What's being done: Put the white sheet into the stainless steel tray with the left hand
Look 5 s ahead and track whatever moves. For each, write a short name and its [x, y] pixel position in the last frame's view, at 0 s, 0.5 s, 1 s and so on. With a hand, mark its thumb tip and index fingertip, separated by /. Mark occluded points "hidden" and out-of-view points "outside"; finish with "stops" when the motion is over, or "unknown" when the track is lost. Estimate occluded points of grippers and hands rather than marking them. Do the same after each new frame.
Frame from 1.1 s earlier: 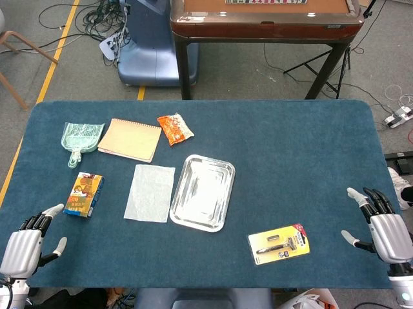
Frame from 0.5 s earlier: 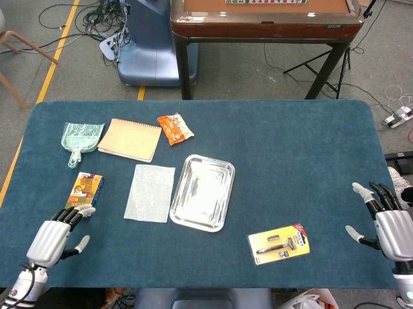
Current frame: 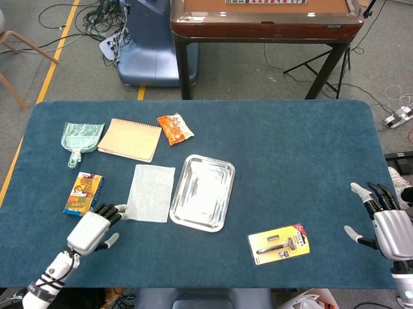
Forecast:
white sheet: [150, 193] [150, 193] [150, 193] [150, 193] [151, 191] [153, 185] [164, 179] [198, 189] [208, 201] [205, 195] [204, 193]
left robot hand: [117, 234]/[128, 207] [126, 224]/[135, 199] [126, 222]/[134, 198] [130, 219]/[135, 195] [132, 214]/[135, 190] [134, 204]/[137, 182] [149, 197]/[149, 180] [184, 213]/[185, 197] [194, 223]/[195, 210] [190, 215]/[191, 203] [187, 212]/[189, 197]
right robot hand: [345, 227]/[352, 184] [349, 229]/[357, 185] [349, 229]/[357, 186] [351, 230]/[359, 187] [352, 231]/[361, 188] [353, 232]/[362, 189] [355, 232]/[365, 189] [357, 232]/[368, 190] stops

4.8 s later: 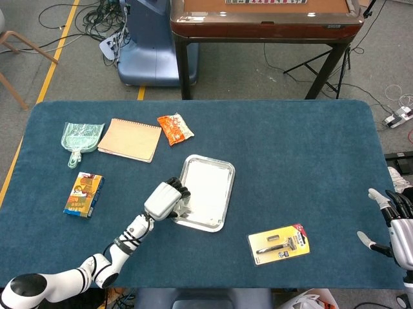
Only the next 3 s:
left robot hand: [188, 211]/[188, 199] [187, 212]/[191, 195] [186, 214]/[194, 188] [179, 213]/[190, 179] [150, 207]/[156, 170] [101, 210]/[97, 169] [72, 223]/[63, 182]
right robot hand: [358, 232]/[370, 189] [359, 232]/[370, 190] [359, 232]/[371, 190] [360, 232]/[371, 190] [357, 231]/[368, 188] [350, 228]/[358, 186] [345, 227]/[350, 184]

